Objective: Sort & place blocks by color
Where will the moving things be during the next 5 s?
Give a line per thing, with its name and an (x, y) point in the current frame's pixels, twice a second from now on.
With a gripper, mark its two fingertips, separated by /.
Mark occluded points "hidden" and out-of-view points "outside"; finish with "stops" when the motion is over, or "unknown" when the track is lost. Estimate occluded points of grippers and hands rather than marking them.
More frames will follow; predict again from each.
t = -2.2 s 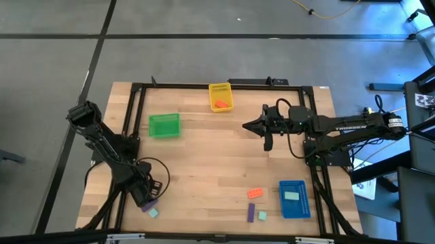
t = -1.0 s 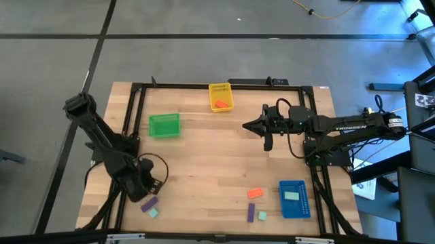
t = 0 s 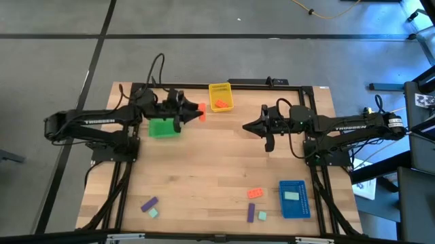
orange toy brick: (202, 112) (208, 113) (214, 115) (220, 117) (223, 119) (225, 119) (227, 120) (240, 123) (245, 122) (239, 114) (231, 103)
robot's left gripper: (204, 108)/(204, 112) (205, 110)/(204, 114) (208, 112)/(208, 116) (222, 113)/(222, 118) (226, 117)/(226, 121) (227, 117)/(226, 122) (224, 115)/(223, 121) (203, 109)/(203, 115) (194, 111)/(195, 116) (194, 106)/(194, 112) (193, 103)/(194, 109)
robot's right gripper: (243, 128)/(243, 128) (243, 128)/(243, 127) (240, 128)/(240, 126) (221, 130)/(223, 117) (219, 130)/(221, 116) (220, 127)/(221, 121) (222, 126)/(223, 121) (237, 129)/(238, 123) (241, 128)/(241, 123) (229, 111)/(231, 106) (220, 94)/(224, 92)

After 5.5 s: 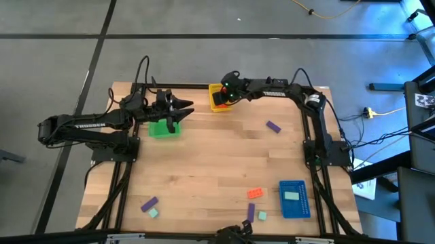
robot's right gripper: (220, 98)/(225, 97) (219, 97)/(226, 96) (224, 96)/(230, 91) (240, 121)/(240, 114) (246, 126)/(244, 118) (246, 123)/(244, 115) (259, 161)/(256, 152) (265, 184)/(261, 175) (266, 196)/(260, 185) (265, 200)/(260, 188) (259, 195)/(256, 183)

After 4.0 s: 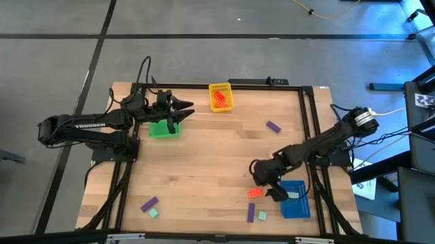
orange toy brick: (255, 193) (255, 193) (254, 192) (253, 190) (252, 188) (253, 188) (253, 178) (241, 153) (235, 127) (234, 125) (226, 115)
robot's right gripper: (266, 196)/(260, 185) (265, 200)/(260, 188) (259, 195)/(256, 183) (257, 191)/(255, 183) (257, 190)/(255, 183) (258, 191)/(256, 184) (261, 182)/(260, 176) (240, 156)/(241, 151) (235, 135)/(236, 130) (235, 135)/(236, 130) (225, 118)/(228, 113)

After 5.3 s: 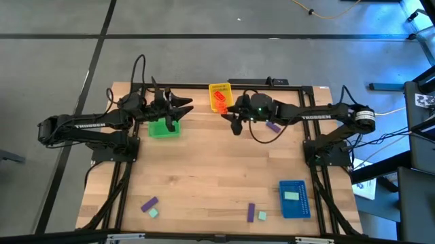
orange toy brick: (222, 108) (222, 108) (221, 101) (220, 93) (219, 97) stops
robot's right gripper: (222, 116)/(224, 111) (222, 115)/(224, 110) (224, 105)/(229, 102) (221, 100)/(226, 98) (220, 100)/(226, 97) (219, 100)/(227, 95) (226, 105)/(232, 98) (238, 121)/(239, 114) (240, 127)/(239, 116) (240, 127)/(238, 116) (253, 119)/(261, 115)

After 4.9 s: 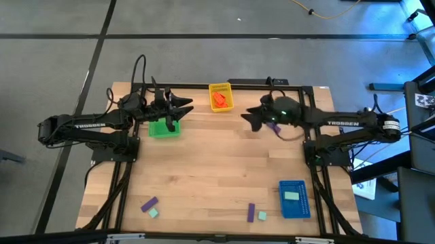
purple rectangular block: (273, 127) (273, 127) (273, 127) (273, 127) (259, 130) (240, 131) (232, 130) stops
robot's right gripper: (241, 115)/(247, 110) (269, 127)/(278, 123) (270, 131)/(277, 124) (271, 131)/(276, 127) (261, 131)/(264, 128) (234, 136)/(235, 133) (230, 132)/(230, 129) stops

